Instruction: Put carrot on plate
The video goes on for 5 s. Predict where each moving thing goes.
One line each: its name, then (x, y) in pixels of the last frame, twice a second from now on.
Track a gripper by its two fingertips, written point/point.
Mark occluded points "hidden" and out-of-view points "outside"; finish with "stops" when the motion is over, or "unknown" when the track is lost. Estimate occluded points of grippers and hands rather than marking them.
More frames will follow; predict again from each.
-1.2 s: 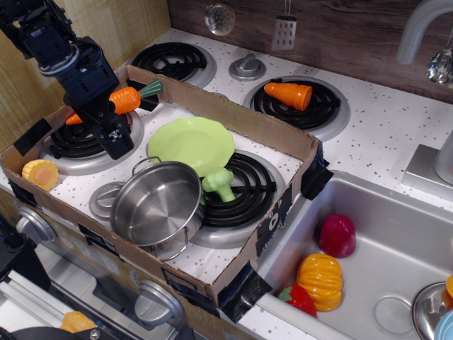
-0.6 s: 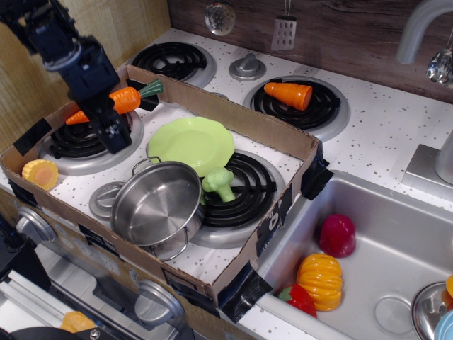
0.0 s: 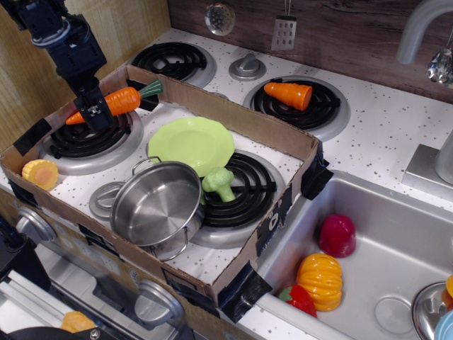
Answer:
orange toy carrot with green top: (115, 103) (115, 103) (114, 102) (113, 101) (127, 100) (145, 98) (178, 103) (169, 114) (165, 121) (168, 127) (170, 132)
black robot gripper: (103, 129)/(97, 115) (106, 121)/(98, 105) (119, 118)/(110, 102) (124, 116)/(116, 101) (141, 114)/(133, 99) (161, 111)/(153, 96) (196, 116)/(188, 101) (186, 126)/(178, 111) (182, 134)/(174, 119) (185, 141)/(177, 126) (181, 142)/(174, 127)

